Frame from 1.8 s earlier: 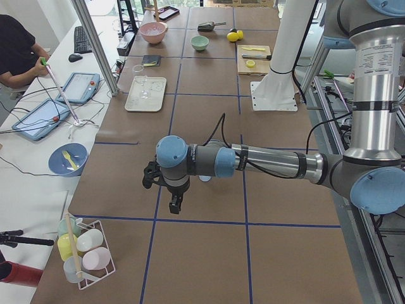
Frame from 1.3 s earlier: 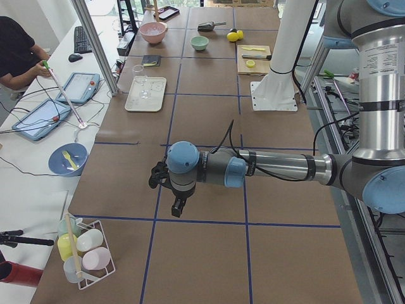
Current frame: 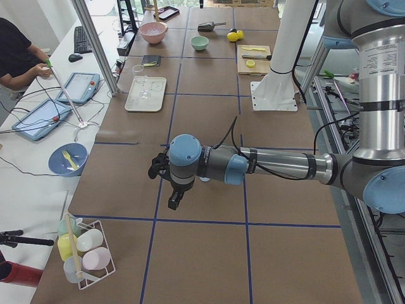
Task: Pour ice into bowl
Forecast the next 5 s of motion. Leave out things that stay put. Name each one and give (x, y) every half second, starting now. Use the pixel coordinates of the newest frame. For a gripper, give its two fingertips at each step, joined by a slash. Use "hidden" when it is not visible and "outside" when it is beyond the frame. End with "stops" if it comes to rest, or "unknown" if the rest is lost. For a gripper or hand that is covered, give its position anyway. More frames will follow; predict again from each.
green bowl: (200, 43) (200, 43) (200, 43) (200, 43) (200, 43) (199, 47) (196, 55) (196, 68) (197, 82) (197, 97) (197, 100)
robot's left gripper: (176, 205)/(187, 184) (175, 201)/(186, 181) (175, 201)/(186, 181) (177, 196)/(187, 176) (177, 196)/(187, 175) (177, 195)/(187, 174) (175, 192)/(186, 172) (174, 191)/(185, 171) (173, 190)/(185, 170) (175, 183)/(187, 164) (177, 173)/(186, 156)
robot's right gripper: (202, 10)/(201, 6) (202, 21)/(201, 16) (198, 35)/(198, 30) (200, 43)/(200, 38) (200, 43)/(200, 42) (200, 41)/(200, 40) (198, 53)/(198, 52) (202, 76)/(202, 76) (202, 92)/(202, 92) (201, 97)/(202, 96) (196, 90)/(203, 86)

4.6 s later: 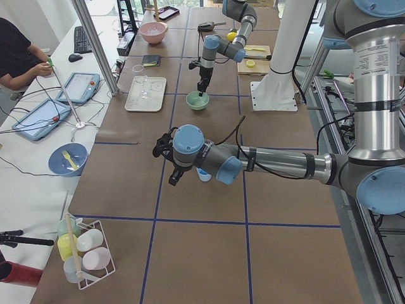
robot's left gripper: (176, 180)/(187, 161) (178, 173)/(186, 155) (190, 166)/(194, 148) (202, 164)/(202, 146) (211, 169)/(210, 152) (215, 173)/(214, 156) (213, 176)/(213, 160) (213, 178)/(213, 163) (212, 181)/(212, 167) (207, 183)/(207, 168) (203, 181)/(202, 167)
robot's right gripper: (201, 97)/(203, 95) (195, 84)/(201, 81) (191, 66)/(198, 63) (190, 63)/(196, 60) stops

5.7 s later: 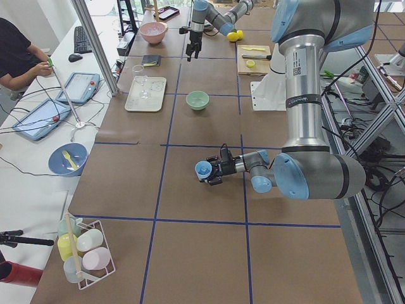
light blue cup: (203, 170) (201, 168) (200, 149) (199, 128) (199, 114) (198, 101) (197, 99) (195, 98) stops
robot's left gripper: (200, 181)/(199, 167) (196, 177)/(196, 167) (194, 161)/(196, 151) (193, 128)/(196, 121) (193, 108)/(198, 103) (191, 103)/(196, 101) (189, 97)/(194, 103) (190, 97)/(195, 105) (189, 93)/(192, 103) stops

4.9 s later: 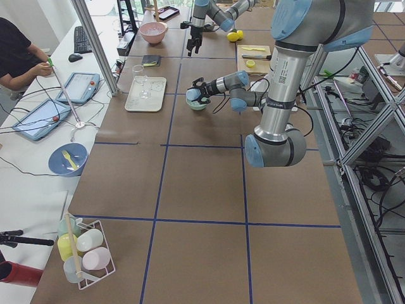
light blue cup: (193, 95) (193, 102) (194, 111) (195, 125) (196, 139) (196, 153) (197, 163) (200, 164) (201, 167) (202, 169) (202, 171)
robot's left gripper: (189, 91)/(192, 102) (187, 93)/(192, 102) (187, 111)/(193, 113) (188, 124)/(192, 120) (192, 143)/(195, 135) (193, 163)/(194, 152) (192, 171)/(193, 159) (196, 171)/(196, 160) (197, 173)/(198, 163) (198, 177)/(199, 166) (198, 179)/(199, 168)

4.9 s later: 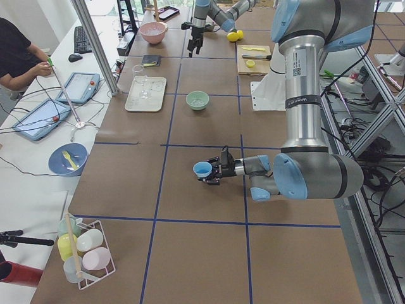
robot's left gripper: (198, 179)/(199, 168) (198, 180)/(198, 169) (198, 182)/(198, 171) (199, 185)/(200, 170) (201, 187)/(202, 171) (207, 190)/(208, 174) (213, 188)/(215, 172) (219, 187)/(223, 171) (227, 188)/(232, 173) (218, 189)/(226, 175) (202, 185)/(213, 172)
robot's right gripper: (191, 59)/(197, 56) (191, 59)/(197, 56) (191, 58)/(197, 56) (191, 58)/(197, 56) (191, 59)/(197, 56) (191, 58)/(197, 56) (191, 58)/(197, 56) (191, 58)/(197, 56) (192, 59)/(198, 56) (196, 65)/(202, 62) (199, 75)/(204, 72)

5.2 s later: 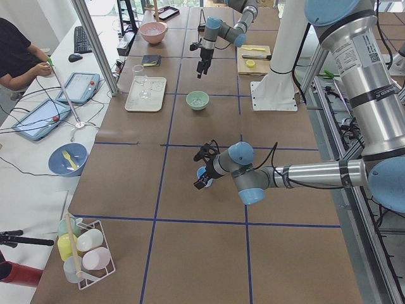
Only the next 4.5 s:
green bowl: (197, 100) (197, 100) (197, 100) (197, 100) (197, 99) (194, 82) (198, 66) (202, 50) (205, 40) (205, 39)
robot's left gripper: (196, 184)/(206, 171) (183, 182)/(192, 167) (181, 184)/(190, 168) (180, 183)/(190, 168) stops
robot's right gripper: (199, 80)/(205, 76) (198, 91)/(203, 86) (196, 97)/(201, 92) (198, 100)/(201, 96) (199, 98)/(200, 97) (197, 81)/(197, 81) (198, 61)/(198, 60) (203, 46)/(203, 45) (207, 39)/(207, 38) (207, 39)/(207, 39)

